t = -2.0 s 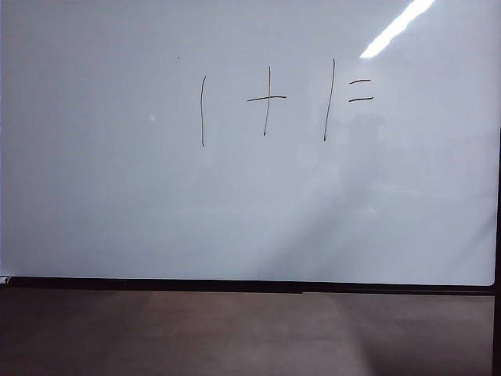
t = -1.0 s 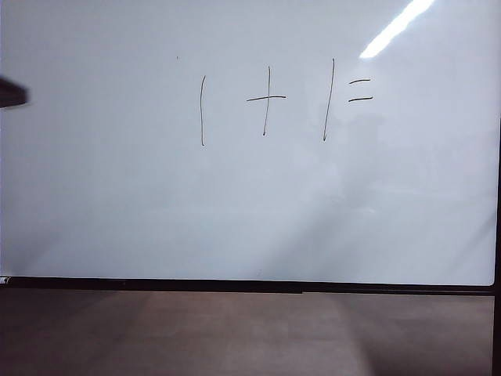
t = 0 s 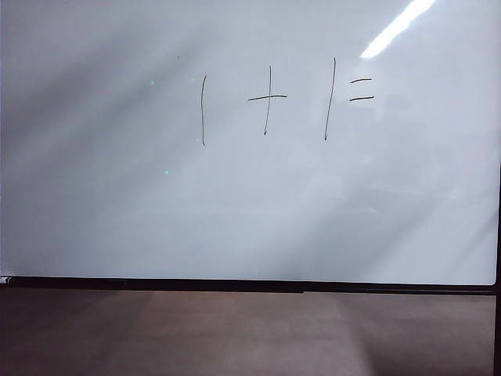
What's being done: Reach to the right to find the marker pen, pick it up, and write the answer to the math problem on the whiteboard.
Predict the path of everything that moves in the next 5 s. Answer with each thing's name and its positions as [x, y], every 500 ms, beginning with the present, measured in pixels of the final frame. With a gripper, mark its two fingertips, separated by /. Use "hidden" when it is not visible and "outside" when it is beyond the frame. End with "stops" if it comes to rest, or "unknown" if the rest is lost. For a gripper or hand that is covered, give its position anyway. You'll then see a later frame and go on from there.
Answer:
robot's left gripper: outside [453, 68]/[453, 68] [447, 102]/[447, 102] [455, 80]/[455, 80] [468, 13]/[468, 13] outside outside outside outside outside [384, 16]/[384, 16]

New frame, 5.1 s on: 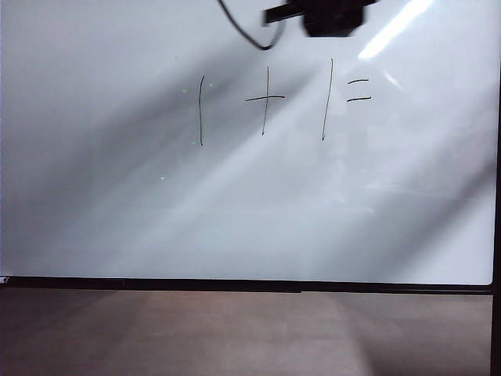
marker pen: hidden hidden hidden hidden [440, 31] [432, 42] [422, 44] [423, 46] [428, 48] [432, 50] [449, 51]
robot's left gripper: [356, 26]/[356, 26] outside [370, 41]/[370, 41] [337, 53]/[337, 53] [337, 54]/[337, 54] [337, 54]/[337, 54] [337, 59]/[337, 59] stops
robot's right gripper: outside outside outside outside [452, 23]/[458, 26] [434, 43]/[440, 46] [425, 37]/[431, 40] [425, 40]/[431, 42] [426, 45]/[432, 47] [436, 46]/[442, 48] [454, 48]/[460, 50]

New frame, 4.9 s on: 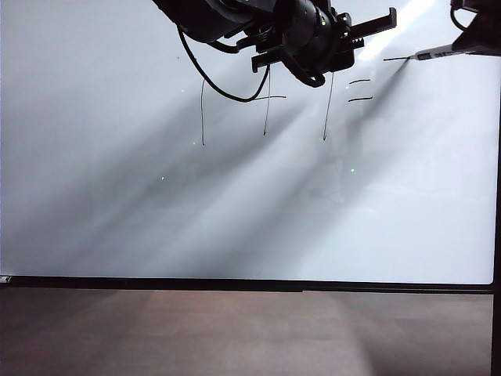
marker pen: [446, 51] [455, 52] [458, 53] [466, 68] [466, 83] [438, 86] [428, 88] [419, 83] [420, 83] [434, 84] [473, 84]
robot's right gripper: [454, 47]/[460, 49] [465, 48]/[471, 50] [466, 51]/[473, 53] [472, 70]/[479, 72] [472, 84]/[478, 85] [436, 83]/[442, 85] [431, 84]/[437, 86] [424, 78]/[429, 80] [422, 81]/[428, 83] [443, 83]/[449, 85] [483, 80]/[489, 82]

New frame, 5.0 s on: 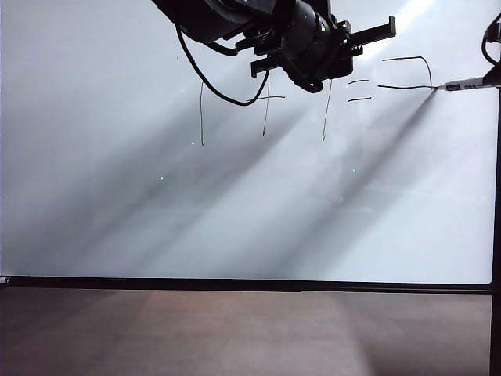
marker pen: [474, 84] [440, 66] [427, 78] [423, 80] [423, 75] [421, 81] [420, 82] [418, 89] [419, 108] [422, 120] [443, 123]
robot's right gripper: [483, 80]/[490, 82] [446, 62]/[451, 64] [430, 70]/[435, 73] [428, 76]/[434, 79] [428, 72]/[434, 74] [426, 77]/[432, 80] [426, 79]/[431, 81] [424, 82]/[430, 84] [424, 109]/[430, 111] [426, 118]/[431, 120] [452, 119]/[458, 121]

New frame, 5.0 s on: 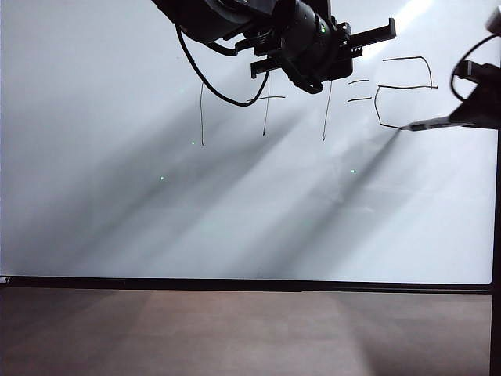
marker pen: [441, 123] [475, 115] [477, 85] [491, 71] [499, 40] hidden hidden hidden hidden hidden hidden
robot's left gripper: [335, 69]/[335, 69] [335, 70]/[335, 70] [335, 70]/[335, 70] [335, 70]/[335, 70] [335, 70]/[335, 70] [335, 70]/[335, 70] [335, 71]/[335, 71] [336, 75]/[336, 75] [314, 52]/[314, 52] outside outside
robot's right gripper: [450, 119]/[456, 121] [488, 114]/[495, 116] [481, 75]/[488, 77] outside outside outside outside outside stops

